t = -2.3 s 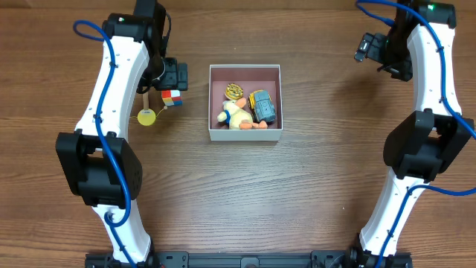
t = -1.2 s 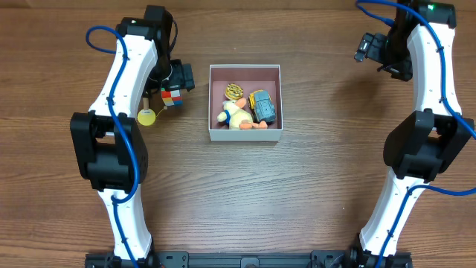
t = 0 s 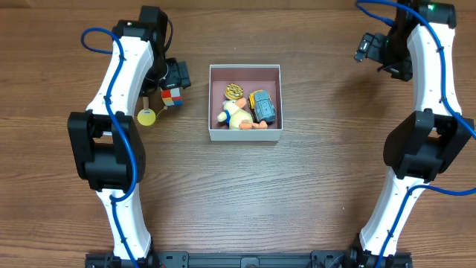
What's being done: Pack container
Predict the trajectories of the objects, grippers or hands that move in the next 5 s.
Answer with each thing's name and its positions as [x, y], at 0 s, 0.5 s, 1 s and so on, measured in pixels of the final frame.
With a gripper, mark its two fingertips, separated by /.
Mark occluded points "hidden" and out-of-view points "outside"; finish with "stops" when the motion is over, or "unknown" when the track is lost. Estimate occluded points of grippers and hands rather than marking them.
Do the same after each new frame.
robot's left gripper: [149, 94]/[183, 87] [153, 95]/[186, 87] [159, 94]/[192, 87] [158, 97]/[191, 90] [154, 99]/[187, 92] [154, 97]/[187, 91] [154, 96]/[188, 90] [155, 96]/[188, 89] [157, 99]/[189, 93] [162, 98]/[185, 93] [164, 97]/[182, 94]

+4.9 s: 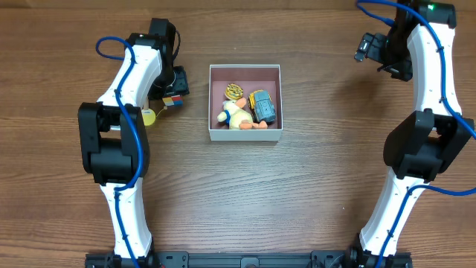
multicoloured puzzle cube: [172, 97] [171, 95] [171, 94] [195, 87] [223, 82] [230, 84] [230, 89] [227, 96] [223, 99] stops
robot's left gripper: [163, 97]/[183, 94] [165, 97]/[181, 94] [163, 95]/[180, 93] [168, 61]/[186, 58] [220, 75]/[239, 76] [222, 75]/[240, 77] [221, 87]/[240, 85] [220, 88]/[241, 85] [204, 80]/[241, 76] [156, 57]/[197, 48] [113, 103]/[155, 90]

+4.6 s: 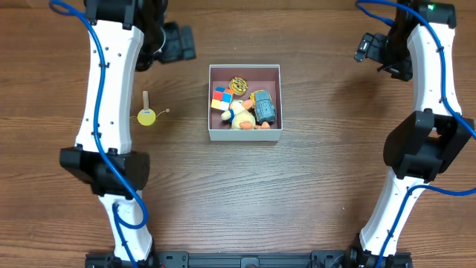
robot's left gripper: [151, 63]/[191, 55] [96, 109]/[140, 92] [106, 120]/[145, 100] [92, 95]/[131, 77] [105, 99]/[143, 88] [124, 107]/[158, 102] [130, 108]/[163, 103] [130, 104]/[163, 100] [130, 106]/[162, 102] stops

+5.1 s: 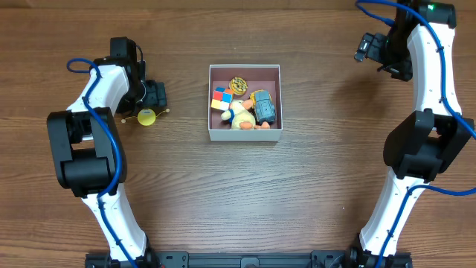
robot's left gripper: [134, 107]/[163, 103] [136, 106]/[158, 103] [139, 106]/[154, 104] [142, 108]/[152, 106] [144, 107]/[150, 106] [139, 95]/[146, 94] [138, 96]/[147, 94] [139, 102]/[150, 100] [140, 106]/[151, 104] stops

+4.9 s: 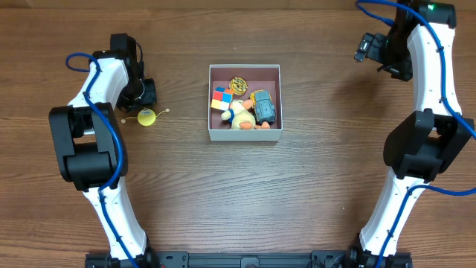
yellow rattle drum with wooden handle: [147, 113] [145, 113] [144, 95] [191, 81] [236, 92] [245, 95] stops
robot's left gripper: [143, 107]/[150, 106] [145, 107]/[147, 106] [144, 88]/[146, 87] [202, 65]/[204, 66] [240, 73]/[251, 76] [219, 71]/[253, 81] [198, 53]/[241, 67] [162, 71]/[213, 87] [158, 129]/[203, 145] [174, 162]/[211, 163] [190, 147]/[226, 154]

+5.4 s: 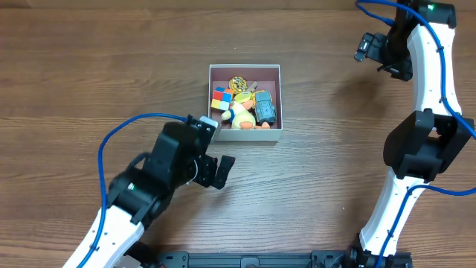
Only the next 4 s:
robot's left gripper: [200, 144]/[233, 160] [177, 145]/[210, 163] [154, 141]/[191, 159] [151, 146]/[188, 163] [127, 146]/[169, 153] [119, 148]/[161, 150] stops
robot's right gripper: [359, 61]/[391, 75] [359, 61]/[391, 75] [359, 61]/[391, 75] [359, 61]/[391, 75] [359, 61]/[391, 75] [359, 61]/[391, 75] [359, 61]/[391, 75] [357, 61]/[390, 74] [311, 34]/[353, 39]

